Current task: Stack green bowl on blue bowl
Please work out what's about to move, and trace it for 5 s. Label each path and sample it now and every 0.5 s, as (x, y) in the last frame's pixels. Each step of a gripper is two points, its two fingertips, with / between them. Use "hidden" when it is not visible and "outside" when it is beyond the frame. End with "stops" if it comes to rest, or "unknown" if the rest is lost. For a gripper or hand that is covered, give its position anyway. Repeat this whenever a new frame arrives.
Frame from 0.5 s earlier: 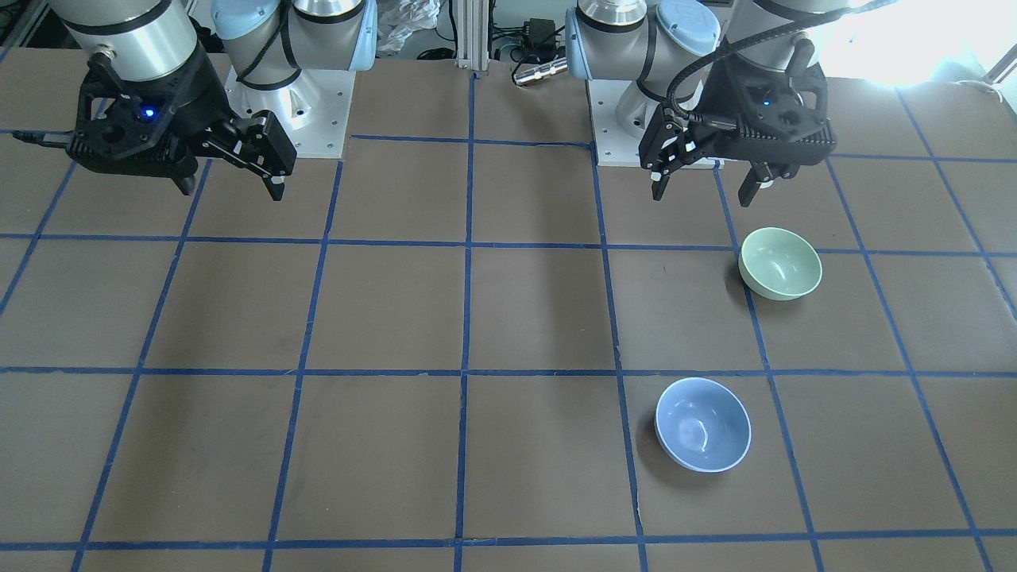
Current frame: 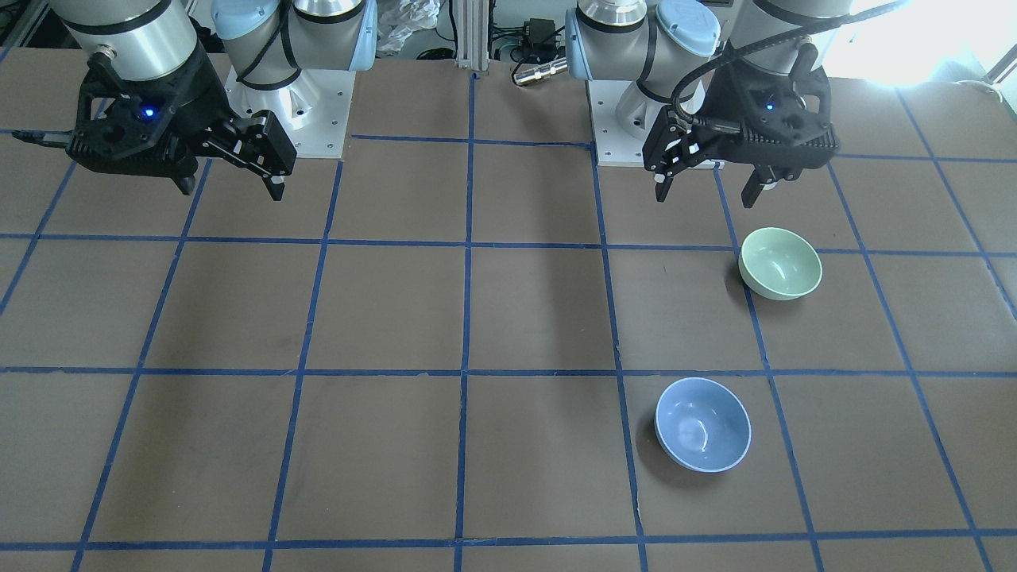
robot's left gripper: (739, 204)/(660, 198) (757, 211)/(682, 206) (812, 222)/(742, 223) (862, 243)/(802, 244) (863, 257)/(812, 258) (841, 263)/(794, 263) (826, 265)/(787, 264) (817, 265)/(792, 264) (807, 265)/(797, 264) (812, 265)/(810, 265) (821, 273)/(819, 273)

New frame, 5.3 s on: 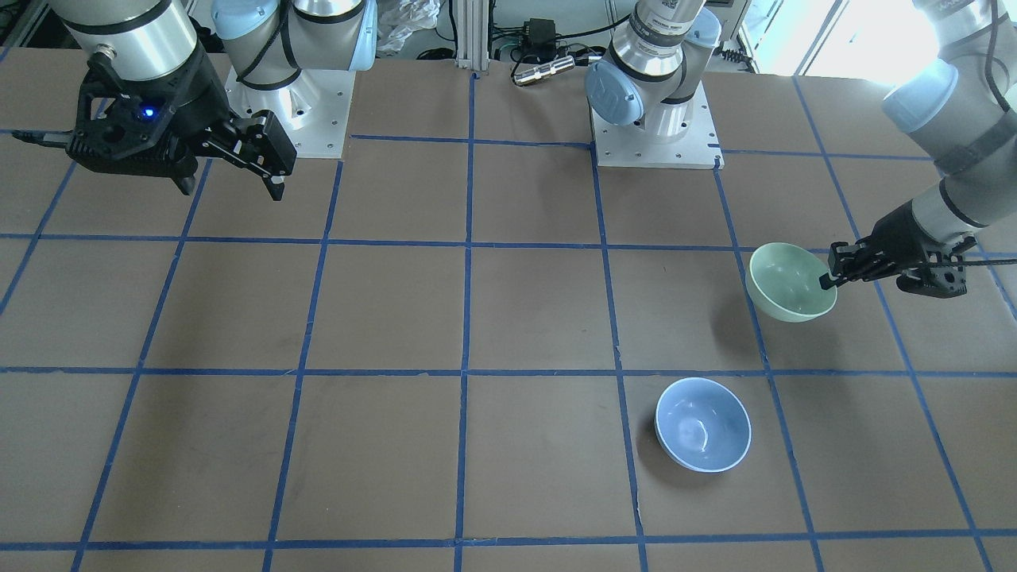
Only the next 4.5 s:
green bowl: (791, 283) (796, 326) (763, 372) (727, 417) (721, 418) (715, 418) (711, 420) stops
robot's left gripper: (825, 301)/(823, 300) (824, 355)/(821, 354) (778, 397)/(775, 397) (763, 411)/(760, 411) (761, 412)/(759, 412) (754, 410)/(750, 411) (764, 408)/(744, 410) (755, 375)/(719, 376) (733, 283)/(679, 285) (714, 208)/(636, 208)

